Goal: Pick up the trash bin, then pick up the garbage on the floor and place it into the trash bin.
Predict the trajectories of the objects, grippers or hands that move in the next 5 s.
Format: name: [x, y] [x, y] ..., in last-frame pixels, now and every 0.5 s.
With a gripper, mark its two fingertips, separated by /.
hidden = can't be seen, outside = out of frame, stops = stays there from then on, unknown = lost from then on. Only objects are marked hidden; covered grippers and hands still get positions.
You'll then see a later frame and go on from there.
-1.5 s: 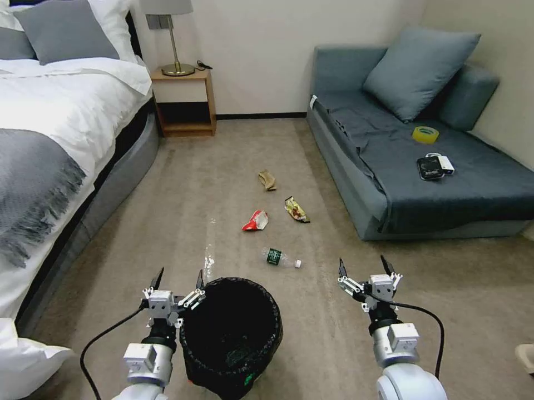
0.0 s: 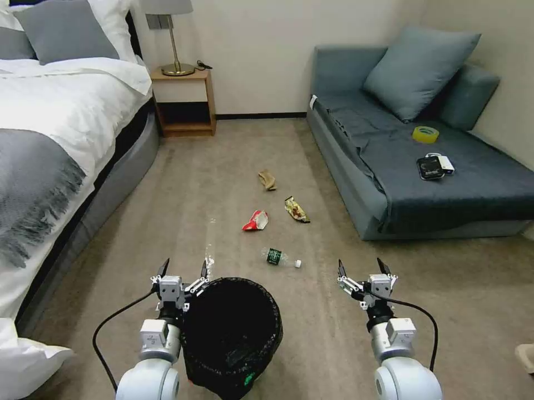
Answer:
black trash bin: [231, 337] [231, 337] [231, 337] [231, 337] [231, 337] [231, 337] [229, 331] [226, 321] [223, 312] [221, 283] [211, 271]
robot's left gripper: [168, 264]/[206, 265] [164, 262]/[203, 263] [120, 248]/[168, 241] [130, 265]/[175, 257] [154, 301]/[194, 291] [169, 329]/[203, 317] [181, 324]/[200, 318] [191, 316]/[192, 315] [181, 294]/[183, 293] [180, 258]/[182, 258] [168, 256]/[170, 256]
robot's right gripper: [379, 262]/[341, 263] [383, 259]/[344, 260] [394, 266]/[351, 262] [392, 271]/[349, 267] [389, 270]/[347, 267] [392, 270]/[349, 266] [395, 270]/[353, 265] [397, 271]/[354, 266] [396, 263]/[353, 259] [392, 258]/[349, 254] [390, 256]/[347, 253]

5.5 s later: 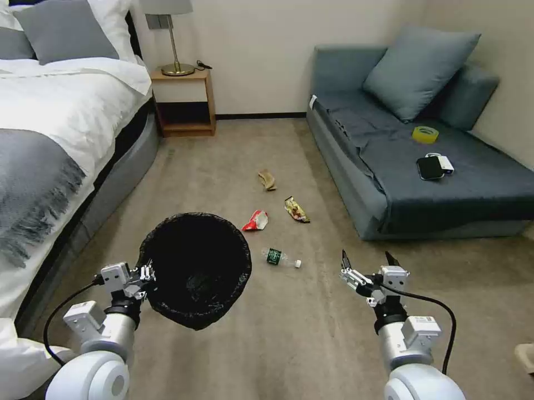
black trash bin: [195, 270] [189, 270] [184, 268] [183, 267] [179, 267] [168, 268] [154, 269] [144, 272] [139, 274] [134, 276] [140, 275]
clear plastic bottle with green label: [281, 258] [281, 258] [282, 262] [283, 288] [284, 311] [285, 316] [285, 316] [285, 316] [285, 316] [285, 316] [286, 310]
red and white wrapper: [256, 221] [256, 221] [257, 225] [256, 243] [255, 260] stops
yellow snack wrapper: [296, 210] [296, 210] [298, 213] [300, 230] [302, 245] stops
robot's left gripper: [150, 257]/[151, 256] [144, 258]/[145, 257] [139, 256]/[140, 256] [137, 255]/[139, 254] [134, 255]/[136, 254] [126, 255]/[127, 255] [109, 261]/[111, 260] [88, 271]/[90, 270] [88, 270]/[90, 269] [87, 271]/[88, 270] [93, 270]/[95, 269]
robot's right gripper: [388, 256]/[345, 254] [386, 257]/[343, 256] [385, 258]/[342, 257] [384, 259]/[341, 258] [379, 261]/[337, 260] [353, 255]/[315, 260] [319, 276]/[292, 293] [298, 295]/[281, 317] [303, 307]/[289, 330] [299, 312]/[287, 332] [299, 315]/[295, 322]

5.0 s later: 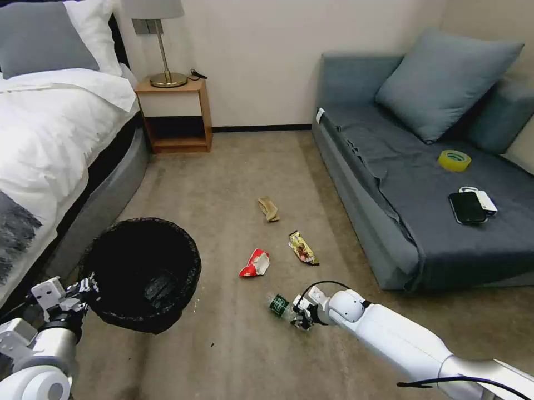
black trash bin: [140, 275] [151, 276] [161, 277] [171, 278] [182, 280] [192, 281] [202, 282] [205, 281] [196, 278] [185, 277] [178, 276]
clear plastic bottle with green label: [286, 310] [274, 308] [262, 305] [250, 303] [238, 300] [225, 298] [213, 296] [203, 293] [196, 290] [187, 287] [182, 285]
robot's left gripper: [93, 270]/[95, 269] [107, 269]/[108, 269] [128, 266]/[130, 266] [158, 267]/[160, 266] [172, 272]/[174, 272] [172, 270]/[174, 269] [170, 270]/[171, 269] [164, 267]/[166, 266] [153, 265]/[155, 264] [139, 265]/[140, 265] [133, 265]/[135, 264]
robot's right gripper: [299, 315]/[295, 322] [301, 281]/[297, 286] [300, 229]/[295, 233] [232, 258]/[227, 267] [216, 275]/[211, 283] [227, 271]/[215, 292] [237, 254]/[214, 289] [314, 215]/[280, 239] [354, 249]/[315, 264] [364, 258]/[323, 270] [358, 262]/[318, 273]

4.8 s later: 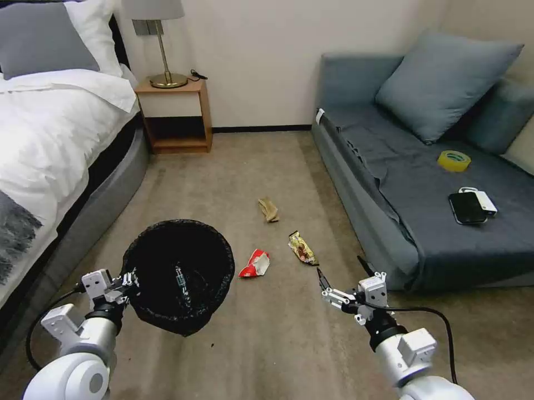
black trash bin: [179, 277] [178, 275] [176, 274] [175, 273] [174, 273] [172, 272] [170, 272] [169, 272] [163, 275] [158, 279] [152, 281]
clear plastic bottle with green label: [183, 286] [182, 284] [181, 283] [181, 283] [179, 280] [178, 279] [177, 279] [175, 278] [170, 282] [164, 286] [159, 288]
red and white wrapper: [255, 263] [255, 263] [255, 265] [255, 269] [254, 276] [253, 286] [253, 296] [252, 307] [252, 315] [251, 323] [251, 323]
yellow snack wrapper: [303, 248] [303, 248] [303, 249] [303, 253] [303, 259] [304, 268] [305, 277] [306, 286] [308, 293] [310, 301] [310, 301]
robot's left gripper: [134, 265]/[135, 265] [133, 262]/[134, 262] [131, 262]/[133, 262] [130, 263]/[132, 262] [129, 262]/[131, 262] [127, 263]/[128, 262] [124, 263]/[125, 262] [124, 262]/[125, 261] [117, 266]/[118, 265] [113, 270]/[114, 269] [107, 271]/[109, 271]
robot's right gripper: [360, 260]/[320, 272] [357, 263]/[317, 275] [355, 264]/[315, 276] [354, 265]/[315, 277] [350, 265]/[312, 278] [347, 266]/[309, 279] [343, 265]/[305, 278] [339, 263]/[302, 277] [329, 263]/[294, 277] [306, 272]/[277, 289] [271, 293]/[246, 305]

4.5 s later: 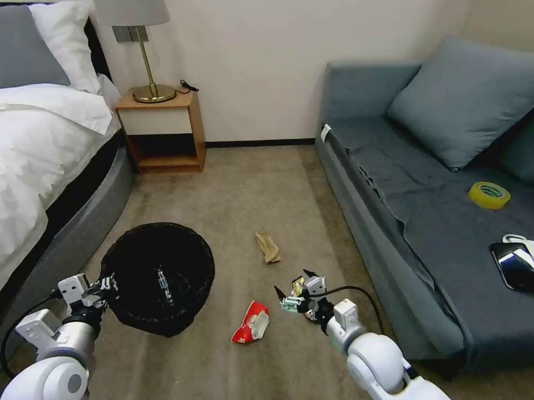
black trash bin: [158, 279] [152, 281] [146, 282] [141, 283] [140, 284] [146, 283] [164, 284] [186, 286] [197, 287] [193, 285] [193, 284]
clear plastic bottle with green label: [164, 286] [159, 288] [154, 289] [150, 290] [150, 291] [155, 289] [171, 291] [190, 293] [202, 295] hidden hidden
red and white wrapper: [251, 323] [251, 323] [251, 323] [251, 323] [249, 324] [255, 310] [240, 285] [220, 258] [195, 258] [182, 288] [201, 294]
robot's left gripper: [113, 270]/[114, 269] [107, 271]/[109, 271] [100, 275]/[102, 274] [94, 277]/[96, 276] [93, 277]/[95, 276] [100, 275]/[101, 274] [111, 275]/[113, 274] [145, 272]/[146, 272] [161, 270]/[163, 270] [156, 269]/[157, 268] [157, 269]/[158, 268]
robot's right gripper: [306, 272]/[277, 289] [271, 293]/[246, 305] [270, 302]/[245, 310] [273, 314]/[248, 322] [265, 322]/[251, 328] [259, 316]/[259, 316] [273, 253]/[273, 253] [246, 219]/[246, 219] [198, 261]/[198, 261] [188, 284]/[182, 289] [224, 262]/[201, 279]

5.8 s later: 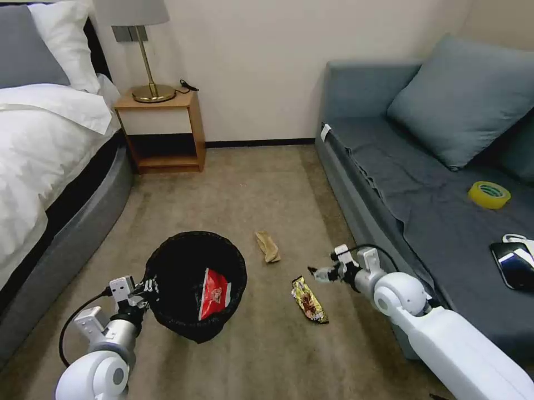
yellow snack wrapper: [310, 301] [310, 301] [310, 301] [310, 301] [309, 301] [305, 301] [303, 300] [302, 272] [279, 218] [238, 221] [194, 267]
robot's right gripper: [336, 263]/[311, 273] [330, 296]/[310, 305] [328, 298]/[310, 307] [322, 300]/[304, 310] [319, 304]/[301, 315] [316, 310]/[299, 322] [308, 311]/[300, 316] [308, 295]/[308, 295] [291, 216]/[291, 216] [222, 241]/[222, 241] [207, 277]/[207, 277]

